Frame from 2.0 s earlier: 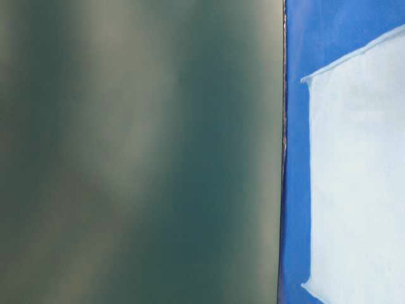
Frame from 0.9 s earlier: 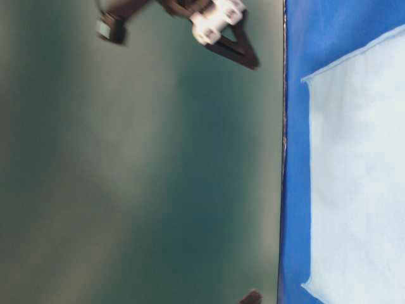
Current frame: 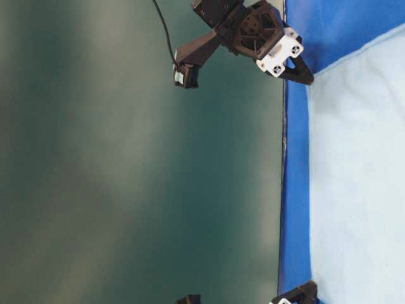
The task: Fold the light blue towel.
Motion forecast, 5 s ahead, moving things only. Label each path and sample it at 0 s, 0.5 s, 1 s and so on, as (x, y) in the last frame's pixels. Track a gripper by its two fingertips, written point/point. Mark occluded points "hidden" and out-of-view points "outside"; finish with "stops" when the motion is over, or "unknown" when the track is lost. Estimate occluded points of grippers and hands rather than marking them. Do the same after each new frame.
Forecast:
light blue towel: (362, 176) (361, 175) (362, 173) (363, 171) (366, 169) (375, 168) (379, 168) stops
right gripper: (310, 83)/(313, 80) (309, 82)/(311, 79) (311, 75)/(313, 71) (312, 67)/(315, 64) (327, 56)/(330, 52) (364, 40)/(368, 34) (359, 39)/(367, 33) (327, 48)/(341, 44) (324, 56)/(338, 52) (339, 62)/(349, 57) (352, 67)/(356, 62)

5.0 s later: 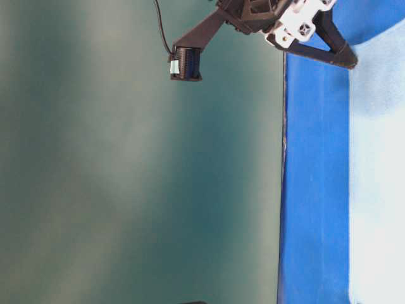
light blue towel: (380, 168) (374, 171) (315, 169) (292, 182) (278, 178) (297, 112) (315, 46) (333, 36) (352, 65) (359, 77) (360, 86)
left gripper: outside outside (227, 302)/(232, 303) (205, 280)/(211, 285) (193, 242)/(200, 248) (214, 141)/(222, 145) (235, 41)/(243, 42) (289, 24)/(297, 26) (364, 65)/(372, 69) (401, 93)/(404, 98) (383, 124)/(399, 130)
right gripper: (352, 67)/(356, 62) (346, 63)/(349, 58) (242, 52)/(245, 48) (222, 69)/(225, 65) (207, 79)/(211, 75) (213, 59)/(216, 55) (218, 39)/(221, 35) (232, 62)/(235, 58) (251, 114)/(254, 111) (260, 136)/(263, 133) (260, 139)/(263, 136)

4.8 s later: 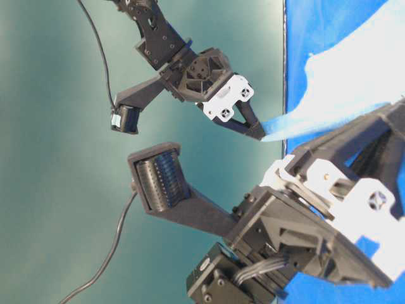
light blue towel: (359, 79) (361, 98) (361, 99) (361, 99) (361, 99) (361, 99) (361, 99) (359, 98) (351, 103) (342, 107) (327, 106)
left gripper: (404, 100)/(404, 105) (349, 160)/(389, 170) (273, 211)/(301, 220) (215, 249)/(233, 258) (224, 214)/(236, 220) (265, 167)/(272, 170) (309, 148)/(315, 151) (313, 148)/(317, 151) (294, 150)/(298, 153) (275, 152)/(279, 155) (246, 157)/(251, 161)
right gripper: (262, 139)/(265, 135) (256, 140)/(259, 137) (230, 69)/(236, 65) (213, 12)/(220, 8) (227, 23)/(232, 19) (264, 59)/(268, 55) (313, 73)/(317, 70) (312, 75)/(316, 71) (293, 75)/(297, 71) (274, 75)/(278, 71) (245, 62)/(249, 58)

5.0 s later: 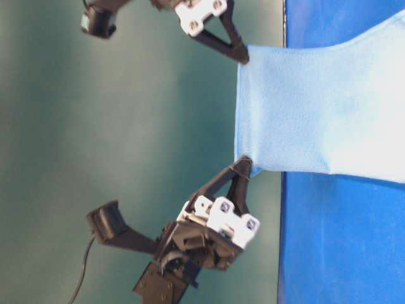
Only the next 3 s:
light blue towel: (327, 106) (347, 99) (367, 98) (372, 100) stops
left gripper: (245, 157)/(250, 161) (306, 161)/(315, 167) (373, 166)/(382, 171) (381, 182)/(403, 192) (304, 204)/(333, 217) outside outside
right gripper: (244, 63)/(248, 59) (292, 33)/(297, 29) (357, 30)/(362, 25) (373, 25)/(389, 20) (310, 10)/(325, 5) outside outside

